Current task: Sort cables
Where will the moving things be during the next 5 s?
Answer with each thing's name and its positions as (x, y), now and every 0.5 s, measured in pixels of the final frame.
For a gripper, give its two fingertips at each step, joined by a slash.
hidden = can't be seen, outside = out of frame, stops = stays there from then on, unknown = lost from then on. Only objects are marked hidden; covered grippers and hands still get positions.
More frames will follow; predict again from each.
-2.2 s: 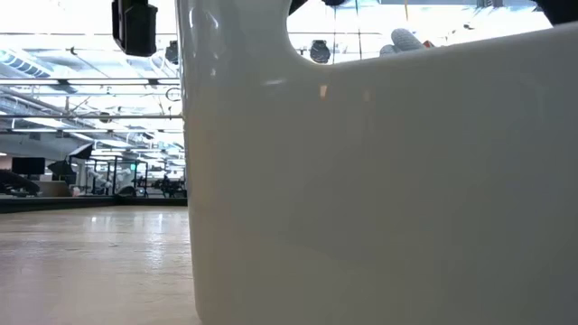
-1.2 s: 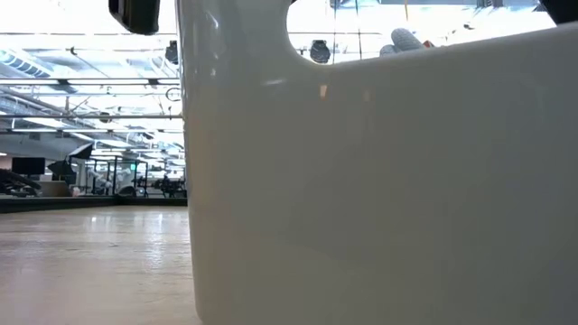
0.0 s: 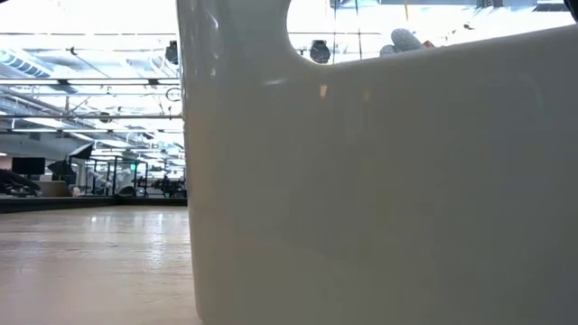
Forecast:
white plastic bin: (384, 164) (384, 164) (384, 164) (384, 164) (384, 164) (382, 164) (378, 164) (375, 164) (329, 162) stops
robot's right gripper: outside outside outside outside outside outside (353, 141)/(353, 141) (349, 163)/(349, 163) (344, 114)/(344, 114) (352, 127)/(352, 127) (340, 133)/(340, 133)

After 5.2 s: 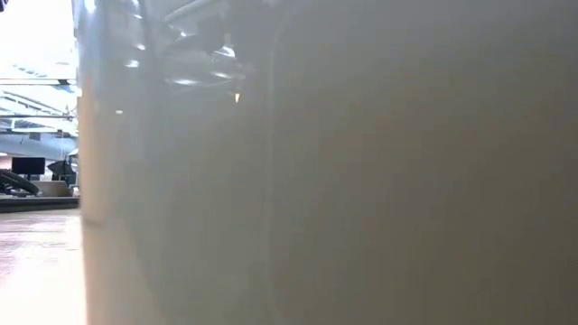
white plastic bin: (329, 162) (291, 162) stops
robot's left gripper: outside outside outside outside outside outside (5, 135)/(5, 135) (45, 156)/(44, 134) (10, 65)/outside outside outside
robot's right gripper: (342, 133)/(342, 133) (337, 99)/(337, 99) (301, 43)/(301, 43) outside outside outside outside outside outside outside outside

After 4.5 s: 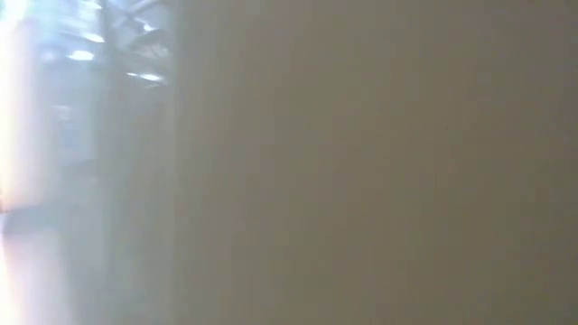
robot's left gripper: outside outside outside outside outside (8, 163)/(8, 163) (23, 149)/(23, 149) outside (3, 167)/(2, 167) (83, 135)/(80, 127) (21, 135)/(20, 133)

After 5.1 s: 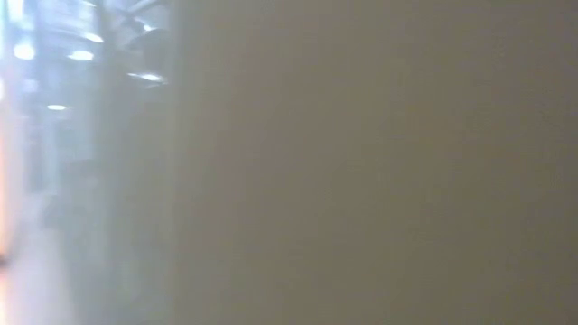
white plastic bin: (291, 162) (291, 162) (291, 162) (291, 162) (291, 162) (294, 162) (303, 162) (312, 162) stops
robot's left gripper: (1, 135)/(1, 134) outside outside outside outside (74, 130)/(74, 130) (84, 179)/(84, 179) (84, 182)/(84, 182) (83, 173)/(83, 173) (184, 111)/(184, 111) (212, 75)/(212, 75)
robot's right gripper: outside outside outside (423, 35)/(423, 35) outside (541, 145)/(541, 145) (472, 98)/(472, 98) (438, 62)/(438, 62) (433, 64)/(433, 64) (442, 56)/(442, 56) (490, 62)/(490, 62)

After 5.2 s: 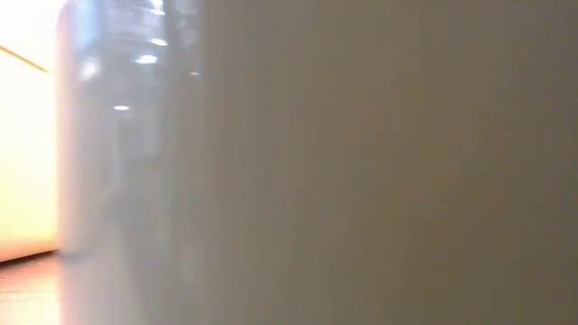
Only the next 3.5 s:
robot's left gripper: (182, 103)/(182, 103) (128, 166)/(128, 166) (89, 181)/(89, 181) (100, 198)/(100, 197) (112, 187)/(110, 186) stops
robot's right gripper: (499, 89)/(499, 89) (500, 103)/(500, 103) (495, 106)/(495, 106) (485, 106)/(485, 106) stops

